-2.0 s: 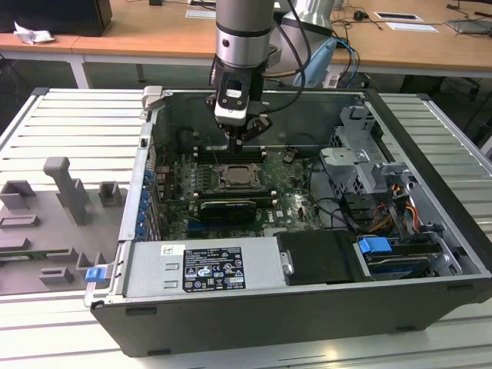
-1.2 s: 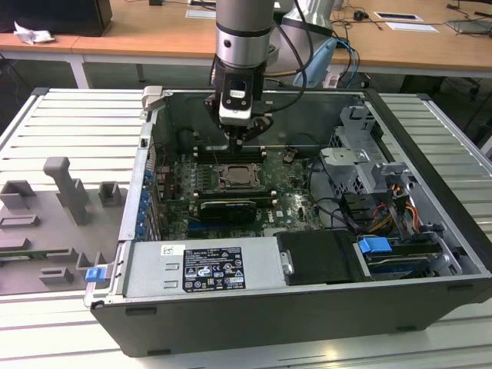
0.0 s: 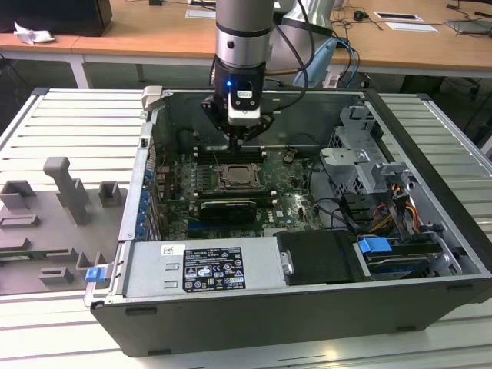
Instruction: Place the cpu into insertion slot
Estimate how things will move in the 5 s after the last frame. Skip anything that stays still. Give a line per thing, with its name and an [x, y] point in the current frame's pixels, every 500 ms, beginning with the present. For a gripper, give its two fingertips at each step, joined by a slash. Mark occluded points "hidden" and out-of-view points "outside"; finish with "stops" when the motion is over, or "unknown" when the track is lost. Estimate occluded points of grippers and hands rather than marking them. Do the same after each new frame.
gripper: [234, 154]/[234, 154] [234, 154]/[234, 154] [234, 154]/[234, 154] [234, 154]/[234, 154] [234, 154]/[233, 154] [233, 155]/[233, 154] [230, 155]/[229, 155] [226, 155]/[225, 155] [224, 155]/[224, 155] stops

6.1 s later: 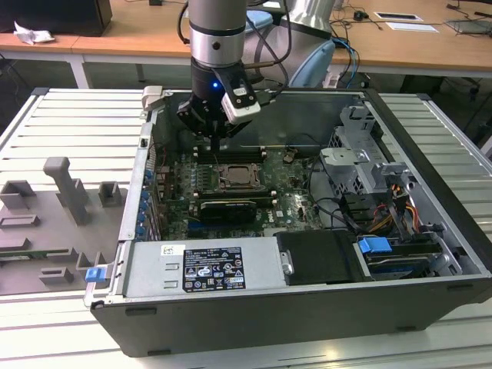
gripper: [214, 155]/[214, 155] [211, 155]/[211, 155] [210, 155]/[209, 155] [207, 155]/[207, 155] [204, 155]/[204, 155] [203, 154]/[202, 154] [201, 154]/[200, 154] [200, 152]/[200, 152] stops

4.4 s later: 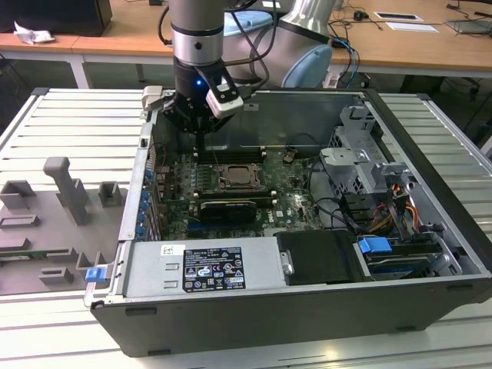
thin metal CPU socket lever: [214, 153] [214, 153] [214, 153] [214, 153] [216, 153] [218, 152] [228, 155] [234, 158] stops
gripper: [200, 150]/[200, 150] [202, 149]/[201, 149] [204, 149]/[203, 149] [205, 149]/[205, 149] [208, 149]/[208, 149] [213, 149]/[213, 149] [219, 149]/[219, 149] [224, 149]/[223, 149] stops

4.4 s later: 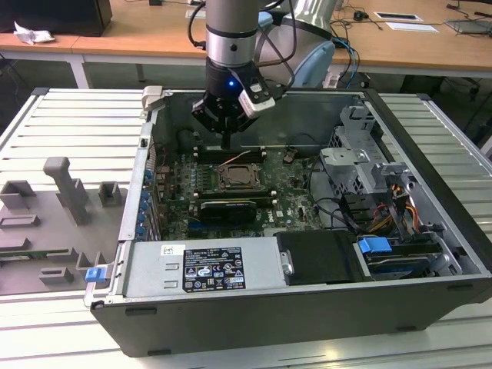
gripper: [225, 150]/[225, 150] [226, 152]/[226, 152] [227, 150]/[227, 150] [229, 152]/[228, 152] [229, 151]/[228, 151] [231, 153]/[230, 153] [232, 154]/[232, 154] [235, 155]/[234, 156] [237, 157]/[237, 157] [240, 159]/[240, 159] [243, 160]/[243, 160]

